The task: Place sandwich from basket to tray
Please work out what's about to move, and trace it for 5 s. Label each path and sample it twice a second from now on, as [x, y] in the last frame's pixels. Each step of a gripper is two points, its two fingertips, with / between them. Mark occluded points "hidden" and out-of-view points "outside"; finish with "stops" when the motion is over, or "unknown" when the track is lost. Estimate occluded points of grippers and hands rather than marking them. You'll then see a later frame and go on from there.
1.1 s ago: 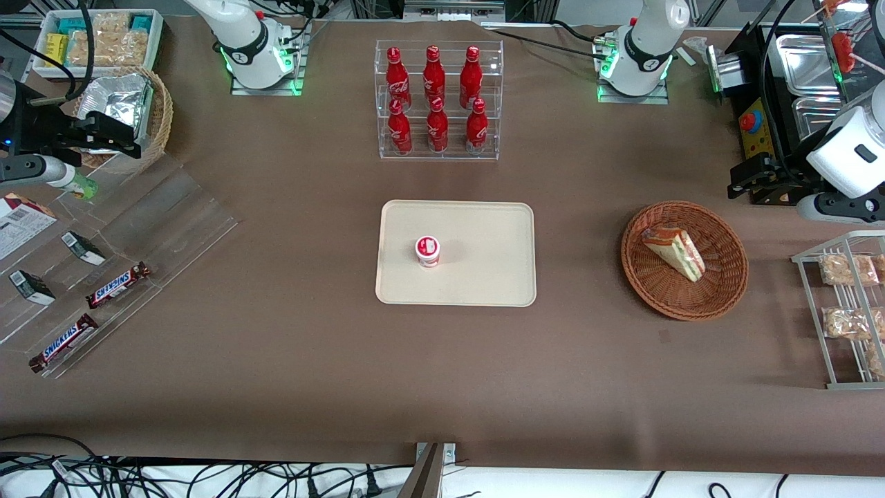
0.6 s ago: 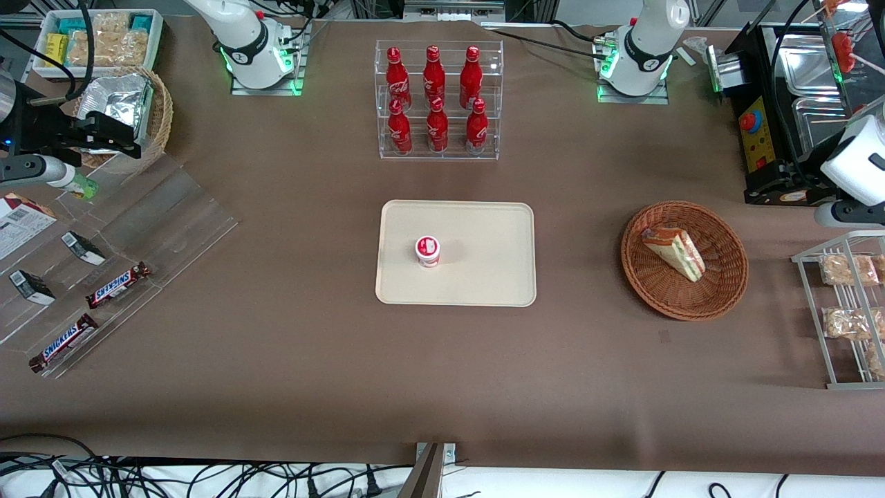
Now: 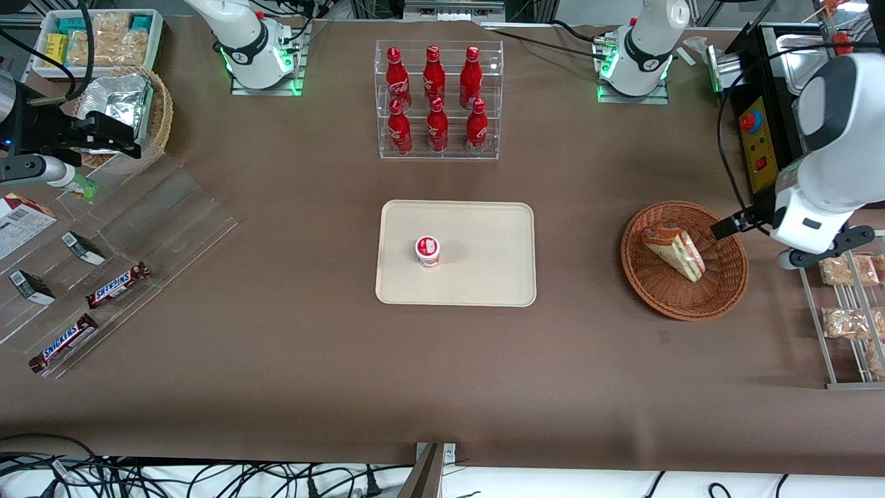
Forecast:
wrapped triangular sandwich: [676, 253] [676, 253] [676, 253] [676, 253] [677, 253] [683, 253] [684, 250] [655, 241] [619, 233] [551, 240] [521, 247]
gripper: [717, 233]/[761, 216] [695, 250]/[728, 227] [677, 255]/[705, 232] [665, 261]/[690, 238] [668, 262]/[689, 243] [679, 257]/[689, 250] [696, 248]/[702, 244] [697, 239]/[704, 236] [613, 227]/[622, 226] [542, 224]/[551, 226] [520, 234]/[528, 236]

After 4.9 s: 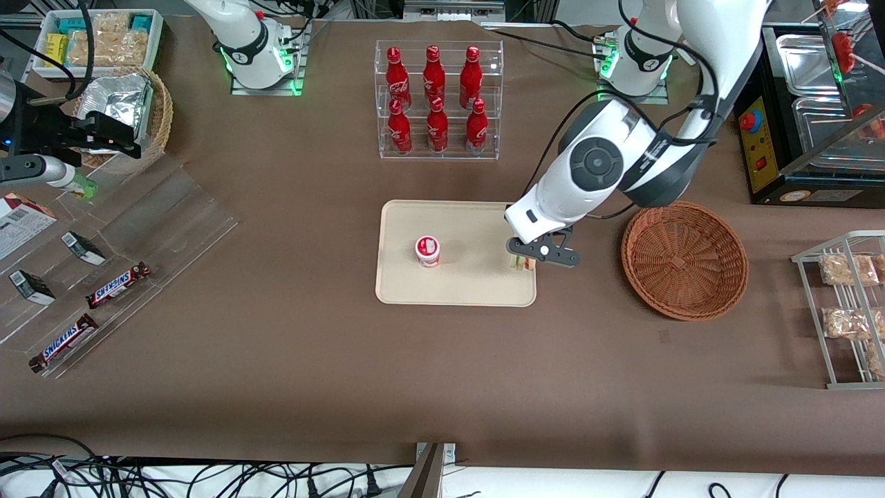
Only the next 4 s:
wrapped triangular sandwich: [524, 246] [510, 251] stops
gripper: [523, 231]/[530, 233] [506, 243]/[513, 244] [500, 247]/[507, 248] [488, 250]/[518, 252] [533, 270]/[579, 262] [596, 265]/[643, 248] [647, 257]/[695, 240] [732, 224]/[788, 218] [748, 205]/[809, 214]

